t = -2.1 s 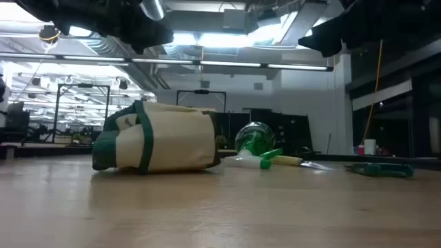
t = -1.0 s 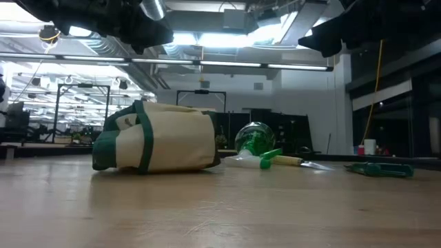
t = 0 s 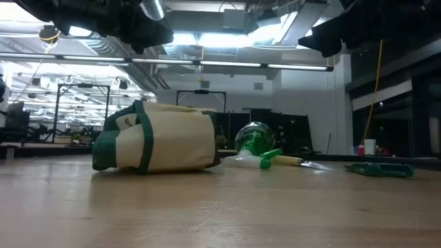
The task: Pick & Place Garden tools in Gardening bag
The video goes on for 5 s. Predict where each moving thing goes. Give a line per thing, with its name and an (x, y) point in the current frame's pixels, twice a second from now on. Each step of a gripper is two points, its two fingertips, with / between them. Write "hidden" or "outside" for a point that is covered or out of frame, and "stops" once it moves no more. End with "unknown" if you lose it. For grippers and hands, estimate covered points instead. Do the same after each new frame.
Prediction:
beige and green gardening bag: (158, 138) (158, 138) (158, 138) (158, 138) (158, 138) (158, 138) (158, 138) (159, 139) (159, 140) (159, 139) (155, 125)
robot's right gripper: (311, 33)/(299, 43) (311, 33)/(299, 43) (311, 33)/(299, 43) (311, 33)/(299, 43) (307, 11)/(296, 30) outside/(291, 14) (251, 8)/(247, 33) (218, 82)/(224, 105) (193, 103)/(203, 125) (201, 121)/(205, 128) (203, 123)/(203, 124)

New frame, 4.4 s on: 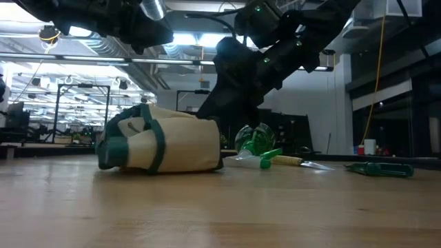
beige and green gardening bag: (160, 141) (156, 128) (152, 114) (172, 99) (187, 68) (185, 48) (190, 52) (188, 43) (188, 43) (193, 47) (176, 59)
robot's left gripper: (174, 39)/(173, 35) (174, 39)/(173, 35) (173, 41)/(172, 35) (132, 43)/(125, 33) (117, 19)/(109, 12) (140, 47)/(134, 45) (153, 51)/(144, 57) (158, 35)/(157, 41) (157, 33)/(156, 33) (148, 44)/(148, 44) (140, 52)/(140, 52)
robot's right gripper: (199, 119)/(205, 127) (204, 125)/(204, 125) (189, 94)/(189, 95) (213, 65)/(213, 65) (224, 43)/(224, 43) (223, 27)/(223, 27) (224, 30)/(224, 30) (224, 30)/(224, 30) (225, 36)/(225, 37) (229, 38)/(228, 42) (224, 52)/(222, 61)

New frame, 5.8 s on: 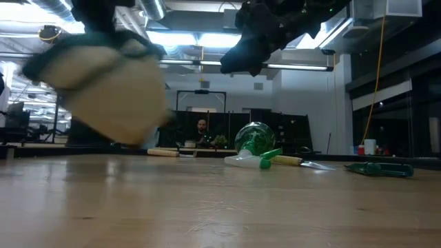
beige and green gardening bag: (103, 86) (135, 104) (147, 113) (159, 114) (168, 118) (171, 119) (171, 119) (171, 119) (166, 120) (155, 122) (130, 116)
robot's left gripper: (120, 58)/(120, 58) (133, 85)/(133, 85) (146, 91)/(147, 91) (151, 92)/(152, 89) (150, 93)/(153, 89) (155, 64)/(156, 57) (151, 45)/(145, 37) (156, 81)/(146, 78) (144, 89)/(143, 89) (133, 97)/(133, 97) (132, 75)/(132, 75)
robot's right gripper: (222, 63)/(221, 70) (216, 50)/(215, 59) (215, 48)/(214, 57) (215, 49)/(214, 58) (215, 49)/(215, 58) (227, 65)/(225, 73) (243, 82)/(240, 89) (245, 84)/(242, 92) (244, 83)/(241, 91) (244, 83)/(241, 91) (249, 87)/(246, 95)

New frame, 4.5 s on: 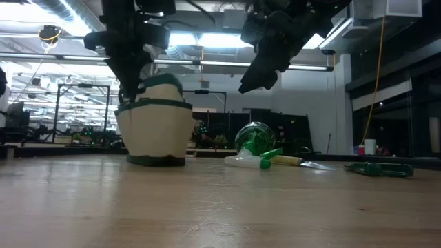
beige and green gardening bag: (155, 122) (130, 116) (115, 113) (115, 118) stops
robot's left gripper: (133, 97)/(133, 97) (132, 75)/(132, 75) (132, 83)/(132, 83) (133, 98)/(132, 98) (138, 88)/(135, 86) (143, 44)/(141, 41) (130, 37)/(129, 34) (125, 40)/(125, 37) (126, 41)/(128, 41) (143, 55)/(145, 56) (150, 67)/(152, 67)
robot's right gripper: (244, 83)/(241, 91) (249, 87)/(246, 95) (249, 87)/(246, 95) (248, 87)/(245, 95) (247, 86)/(245, 94) (245, 85)/(243, 93) (249, 81)/(245, 87) (256, 44)/(251, 55) (271, 56)/(268, 64) (274, 59)/(271, 66) (270, 70)/(272, 73)

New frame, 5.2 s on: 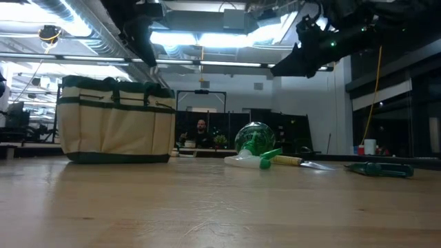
beige and green gardening bag: (116, 121) (116, 121) (116, 121) (116, 121) (116, 121) (98, 119) stops
robot's left gripper: (153, 66)/(155, 65) (166, 75)/(168, 75) (168, 96)/(170, 97) (174, 112)/(175, 112) (163, 115)/(162, 112) (160, 105)/(158, 101) (175, 95)/(175, 94) (176, 107)/(178, 106) (177, 117)/(179, 117) (175, 132)/(177, 132) (177, 130)/(179, 130)

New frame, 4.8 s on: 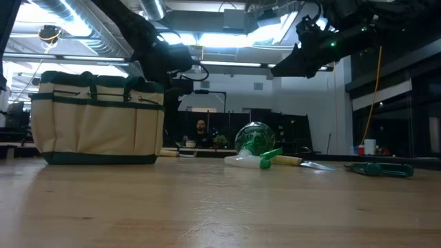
robot's left gripper: (176, 131)/(178, 130) (179, 130)/(181, 130) (178, 131)/(180, 130) (174, 141)/(176, 141) (173, 147)/(175, 147) (174, 147)/(176, 147) (175, 149)/(176, 149) (176, 149)/(177, 148) (177, 149)/(177, 148) (181, 147)/(181, 147) (187, 145)/(187, 145)

